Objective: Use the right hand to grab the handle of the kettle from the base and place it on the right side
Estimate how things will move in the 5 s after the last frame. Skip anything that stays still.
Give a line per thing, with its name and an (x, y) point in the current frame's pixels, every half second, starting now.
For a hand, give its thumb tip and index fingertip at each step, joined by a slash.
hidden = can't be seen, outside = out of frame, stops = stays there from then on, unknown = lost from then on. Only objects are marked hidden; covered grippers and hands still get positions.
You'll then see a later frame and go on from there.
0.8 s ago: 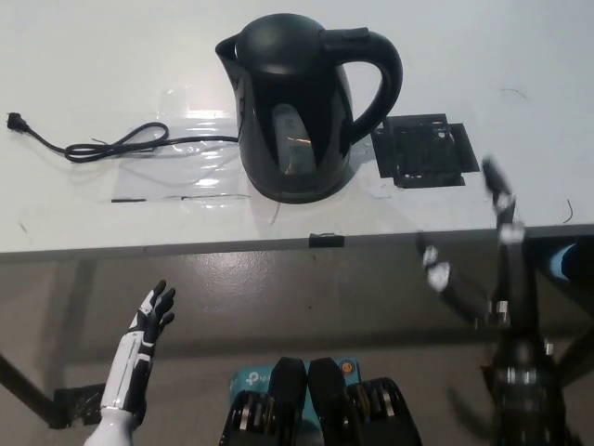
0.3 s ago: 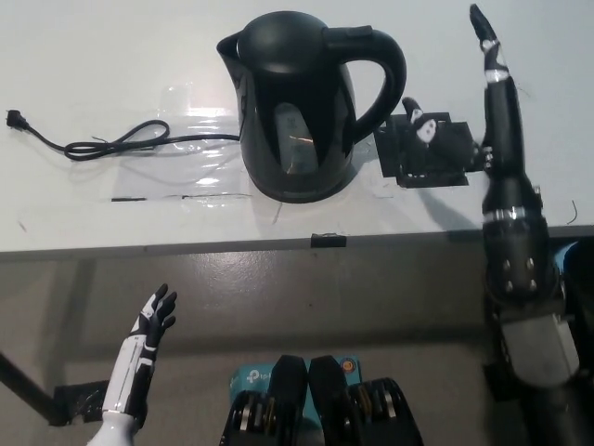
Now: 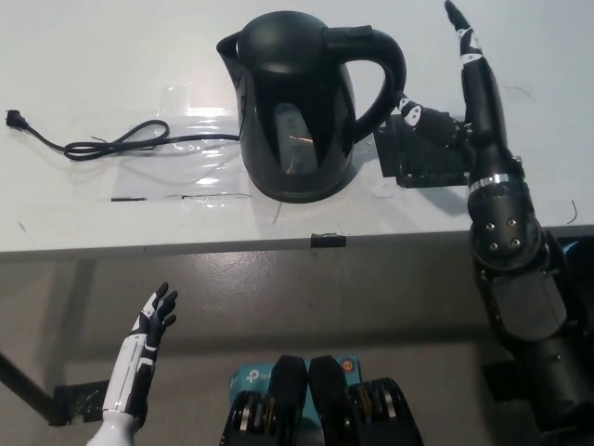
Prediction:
black electric kettle: (303, 102) (303, 102) (303, 102) (303, 102) (303, 102) (303, 102) (303, 100) (305, 92) (354, 40) (428, 25) (454, 69)
right robot hand: (394, 94)/(447, 1) (377, 117)/(430, 13) (370, 117)/(422, 10) (365, 112)/(413, 7) (361, 89)/(407, 3) (355, 69)/(394, 0) (368, 48)/(364, 15) (370, 44)/(367, 5) (432, 17)/(440, 0) (507, 0)/(525, 0) (522, 31)/(541, 6)

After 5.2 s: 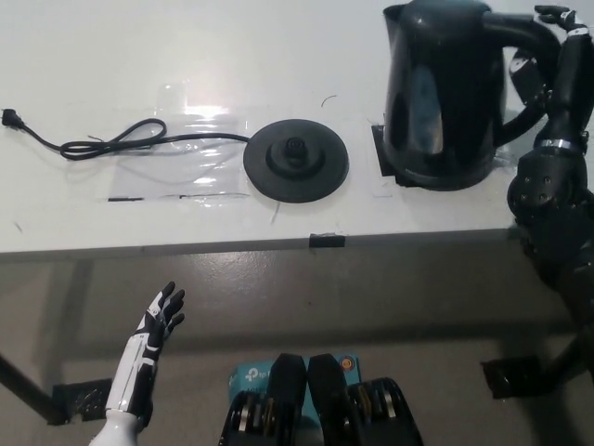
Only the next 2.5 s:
black electric kettle: (453, 90) (432, 93) stops
left robot hand: (166, 301)/(173, 282) (166, 301)/(172, 282) (166, 304)/(172, 284) (165, 306)/(171, 286) (164, 319)/(170, 299) (163, 338)/(170, 319)
right robot hand: (518, 51)/(536, 9) (482, 116)/(537, 62) (475, 181)/(555, 103) (453, 244)/(544, 165) (405, 336)/(479, 257) (399, 359)/(466, 281)

